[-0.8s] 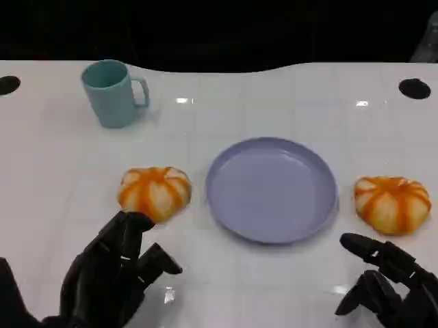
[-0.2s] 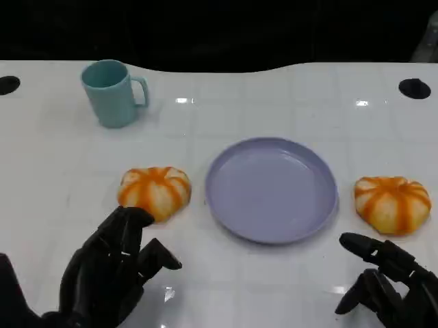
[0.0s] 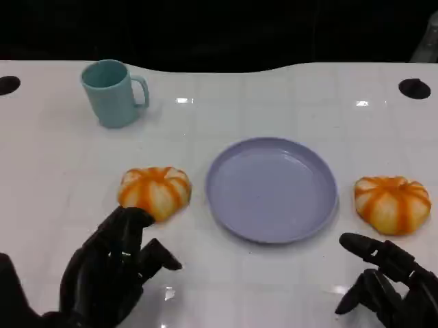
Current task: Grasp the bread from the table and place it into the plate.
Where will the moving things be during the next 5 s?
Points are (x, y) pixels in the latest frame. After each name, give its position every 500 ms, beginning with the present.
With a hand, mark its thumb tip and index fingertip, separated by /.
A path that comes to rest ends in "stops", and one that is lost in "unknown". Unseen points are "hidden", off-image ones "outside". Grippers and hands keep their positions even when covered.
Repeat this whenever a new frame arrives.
orange-striped round bread: (155, 194) (155, 194) (155, 194) (155, 194) (155, 194) (155, 191) (151, 174) (204, 126) (245, 134) (268, 153) (269, 166)
left black robot hand: (180, 266)/(153, 220) (171, 240)/(167, 172) (154, 231)/(169, 149) (151, 221)/(171, 149) (156, 213)/(173, 158) (158, 208)/(170, 167) (155, 193)/(164, 160) (203, 148)/(213, 115) (242, 156)/(254, 125) (263, 169)/(277, 136) (261, 171)/(276, 131)

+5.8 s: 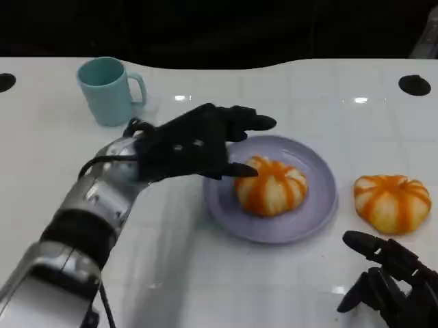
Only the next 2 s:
left black robot hand: (257, 173)/(274, 123) (220, 174)/(211, 123) (197, 224)/(168, 177) (188, 261)/(157, 217) (188, 275)/(157, 229)

